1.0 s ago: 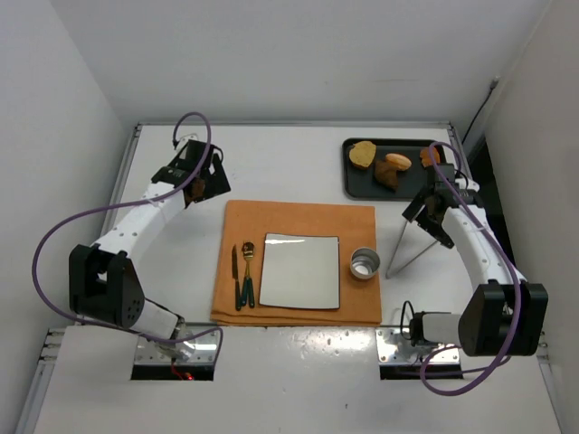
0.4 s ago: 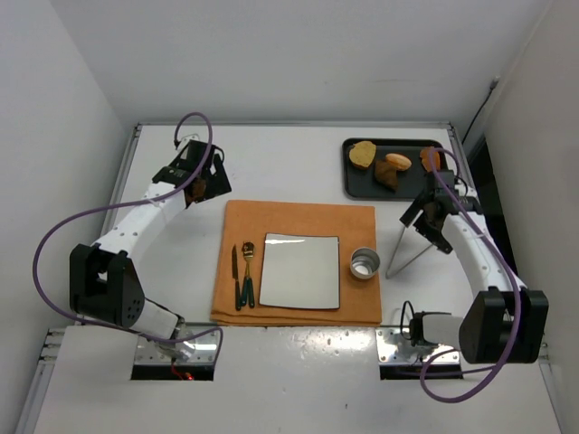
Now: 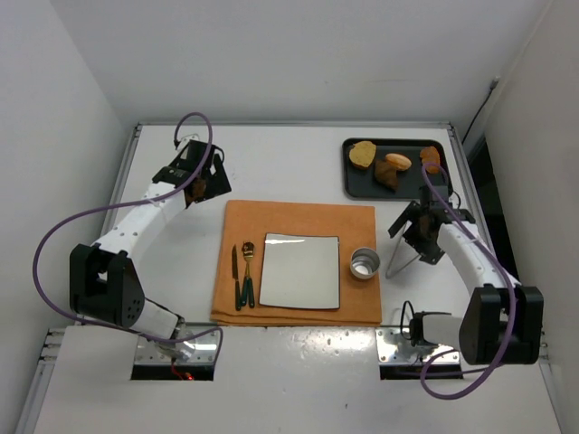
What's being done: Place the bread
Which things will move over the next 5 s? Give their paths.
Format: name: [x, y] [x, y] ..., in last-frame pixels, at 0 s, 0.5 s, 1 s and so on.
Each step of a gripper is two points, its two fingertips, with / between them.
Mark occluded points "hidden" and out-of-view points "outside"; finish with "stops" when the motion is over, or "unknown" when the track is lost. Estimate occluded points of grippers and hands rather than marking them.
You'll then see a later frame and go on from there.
metal tongs: [412, 246] [412, 246] [411, 246] [411, 243] [420, 228] [427, 174] [425, 160] [429, 156] [432, 153] [430, 163] [429, 169]
robot's right gripper: [394, 238]/[419, 258] [391, 247]/[415, 267] [393, 246]/[416, 262] [399, 240]/[416, 252] [408, 234]/[420, 243] [406, 182]/[419, 188] [410, 176]/[422, 183] [426, 160]/[438, 167] [424, 163]/[437, 170] [424, 169]/[433, 173] [434, 165]/[440, 168]

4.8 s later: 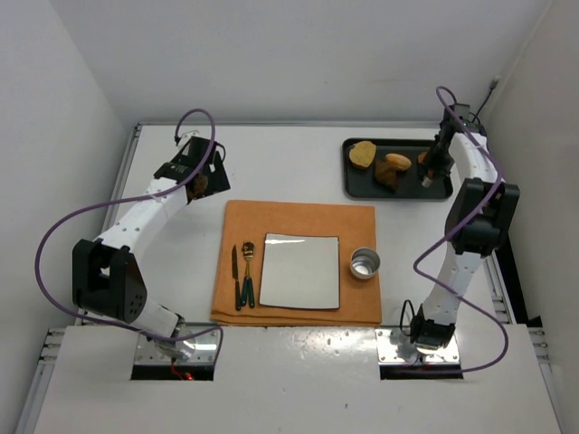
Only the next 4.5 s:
metal tongs: [430, 167] [429, 171] [367, 224] [333, 261] [332, 255] [380, 213] [418, 213] [425, 227] [424, 237] [422, 245]
flat orange-brown bread: [428, 162] [419, 144] [337, 208] [295, 249] [298, 257] stops
robot's right gripper: [426, 174]/[432, 177] [425, 174]/[432, 177] [352, 227]/[358, 227] [334, 272]/[340, 270] [327, 266]/[341, 261] [368, 200]/[385, 202] [418, 225]/[433, 232] [418, 227]/[433, 236] [416, 240]/[432, 250] [417, 203]/[445, 221]

